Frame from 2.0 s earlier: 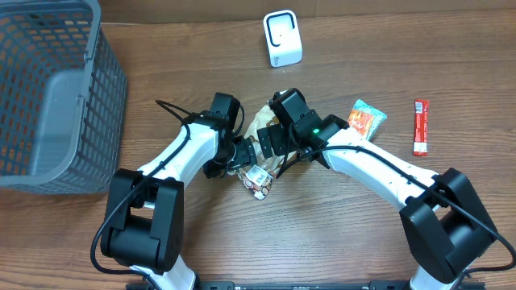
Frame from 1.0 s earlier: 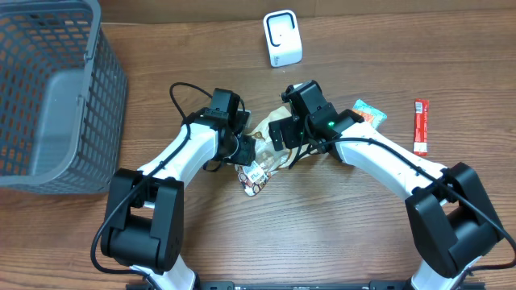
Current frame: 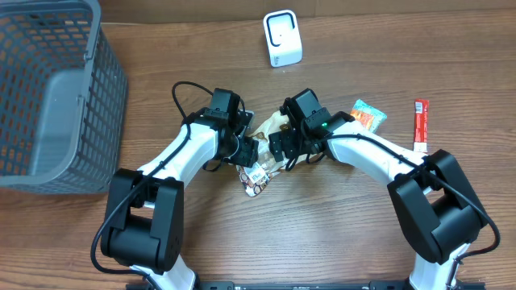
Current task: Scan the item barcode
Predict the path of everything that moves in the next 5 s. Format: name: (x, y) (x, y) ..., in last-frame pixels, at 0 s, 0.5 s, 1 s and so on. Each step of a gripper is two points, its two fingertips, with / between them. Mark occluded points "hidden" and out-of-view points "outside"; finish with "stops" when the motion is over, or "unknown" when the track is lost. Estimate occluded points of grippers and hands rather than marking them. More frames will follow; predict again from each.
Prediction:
beige and brown snack pouch: (272, 150) (272, 150) (272, 151) (271, 151) (268, 153) (262, 156) (258, 157) (256, 158) (252, 161) stops
robot's left gripper: (234, 153)/(255, 159) (229, 149)/(258, 152) (229, 164)/(257, 159) (229, 170)/(253, 165) (228, 169)/(253, 164) (227, 168)/(251, 164) (226, 168)/(250, 164) (223, 168)/(251, 163) (219, 171)/(249, 165) (191, 131)/(223, 120) (158, 133)/(195, 123)
robot's right gripper: (272, 149)/(303, 139) (269, 143)/(299, 133) (271, 143)/(303, 133) (273, 148)/(305, 139) (270, 153)/(301, 148) (263, 164)/(288, 161) (261, 165)/(277, 164) (265, 165)/(272, 165) stops

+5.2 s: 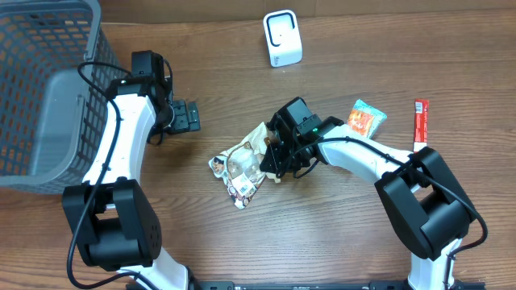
beige and brown snack pouch: (250, 162) (250, 162) (251, 139) (258, 85) (265, 30) (278, 3) hidden hidden hidden (291, 5) (281, 10)
robot's right gripper: (264, 169)/(270, 168) (264, 169)/(270, 168) (268, 145)/(275, 143) (285, 67)/(294, 64) (294, 25)/(304, 20) outside outside outside outside (287, 6)/(293, 2) (272, 24)/(277, 19)

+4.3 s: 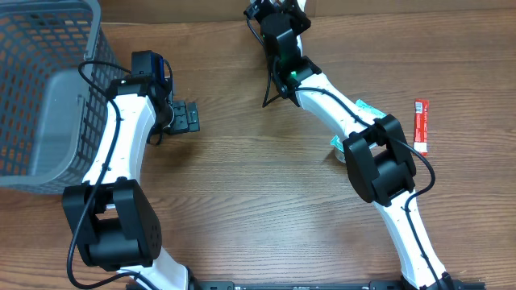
beige and brown snack pouch: (295, 3) (285, 8) (274, 13) (306, 12) (365, 9) (415, 21) (427, 94) (435, 124) stops
robot's right gripper: (288, 1)/outside (276, 18)/(281, 14) (273, 30)/(279, 26) (275, 30)/(280, 26) outside (467, 49)/(477, 51) (450, 113)/(457, 117) (444, 123)/(467, 133) (441, 115)/(481, 132) stops

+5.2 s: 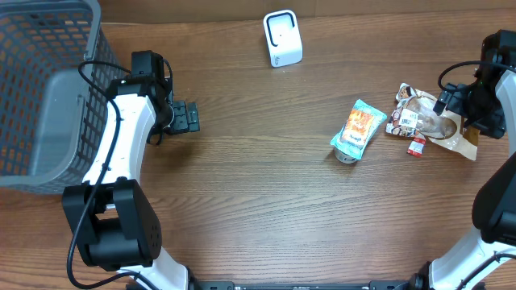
robot's right gripper: (441, 114)/(481, 131) (441, 114)/(481, 131) (441, 114)/(481, 131) (441, 114)/(481, 131) (441, 114)/(481, 131) (441, 114)/(481, 131) (423, 99)/(457, 119) (412, 99)/(418, 104) (348, 110)/(363, 114) (340, 117)/(354, 121) (343, 124)/(357, 127)

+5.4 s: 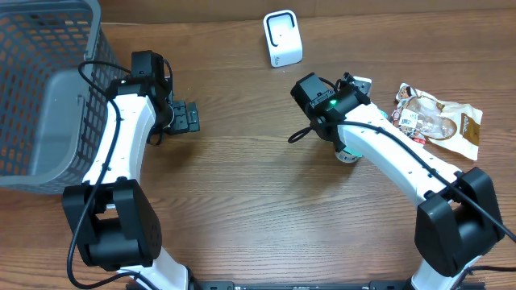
small orange tissue pack: hidden hidden (284, 121) (259, 134) (257, 141) (255, 149) (253, 151) (252, 151) (254, 150) (255, 149) hidden
robot's right gripper: (354, 125)/(355, 125) (342, 109)/(342, 109) (277, 113)/(277, 113) (260, 134)/(260, 134) (259, 139)/(259, 139) (255, 148)/(255, 148) (252, 148)/(258, 148) (253, 147)/(258, 147) (259, 144)/(265, 144) (259, 140)/(274, 140) (255, 128)/(279, 125)

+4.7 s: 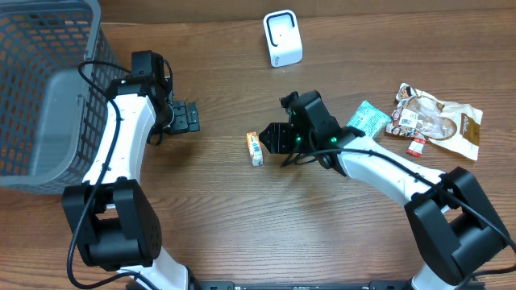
robot's right gripper: (261, 137)/(277, 136) (247, 140)/(274, 131) (240, 150)/(265, 138) (250, 152)/(258, 148) (251, 154)/(261, 149) (250, 158)/(266, 150) (259, 160)/(266, 157) (253, 161)/(272, 154) (252, 152)/(270, 144) (254, 120)/(284, 113) (351, 106)/(380, 118)

